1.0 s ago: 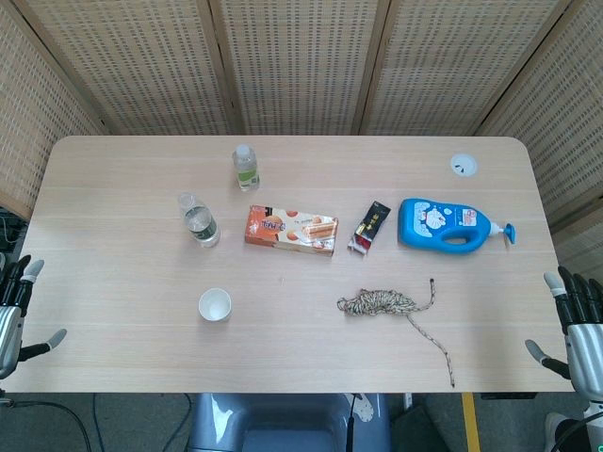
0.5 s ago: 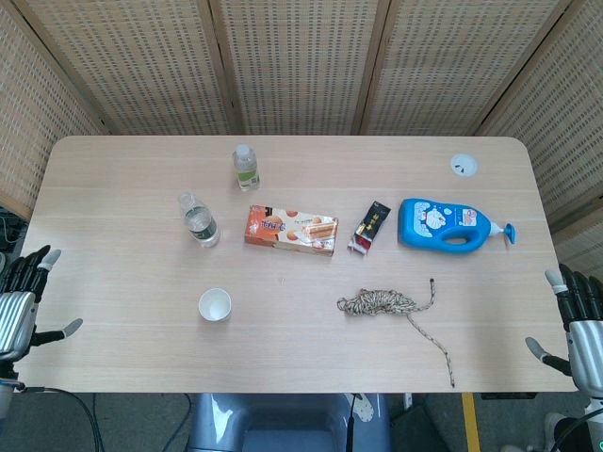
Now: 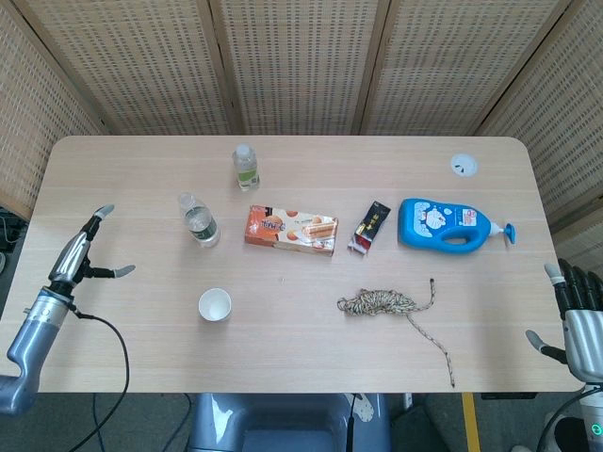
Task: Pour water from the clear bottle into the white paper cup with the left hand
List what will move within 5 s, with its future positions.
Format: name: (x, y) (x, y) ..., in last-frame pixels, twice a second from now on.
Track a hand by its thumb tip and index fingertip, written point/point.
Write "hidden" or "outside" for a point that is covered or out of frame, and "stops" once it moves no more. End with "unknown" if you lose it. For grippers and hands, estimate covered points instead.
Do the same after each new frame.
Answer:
clear bottle with dark green label: (200, 221) (200, 221) (202, 221) (202, 220) (194, 214) (169, 218) (145, 249) (150, 276) (160, 281) (160, 279) (160, 276)
left robot hand: (134, 266)/(113, 205) (187, 245)/(169, 190) (208, 238)/(190, 185) (214, 231)/(205, 194) (205, 228)/(204, 198) (180, 235)/(183, 205) (155, 264)/(164, 237) (153, 292)/(165, 262) (163, 298)/(177, 269) (170, 299)/(184, 271) (172, 297)/(187, 272)

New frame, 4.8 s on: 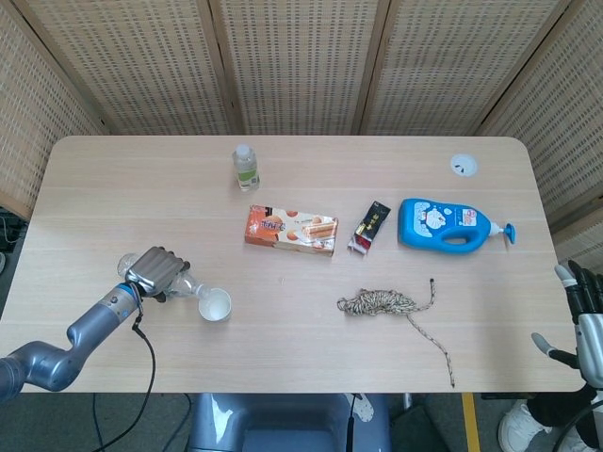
clear bottle with dark green label: (160, 277) (159, 275) (159, 273) (164, 274) (168, 259) (170, 231) (180, 234) (187, 243) stops
left robot hand: (172, 298)/(187, 272) (171, 296)/(187, 272) (171, 295)/(187, 272) (174, 295)/(188, 268) (177, 275)/(186, 245) (185, 248)/(185, 214) (194, 249)/(192, 217) (201, 253)/(196, 220) (203, 256)/(188, 204) (182, 257)/(159, 195) (134, 268)/(101, 201)
right robot hand: (532, 334)/(556, 266) (533, 334)/(558, 266) (534, 334)/(558, 266) (532, 334)/(556, 266) (529, 335)/(551, 267) (526, 335)/(546, 267) (524, 334)/(543, 266) (523, 333)/(541, 266) (522, 334)/(540, 266) (523, 335)/(542, 268) (525, 336)/(544, 268)

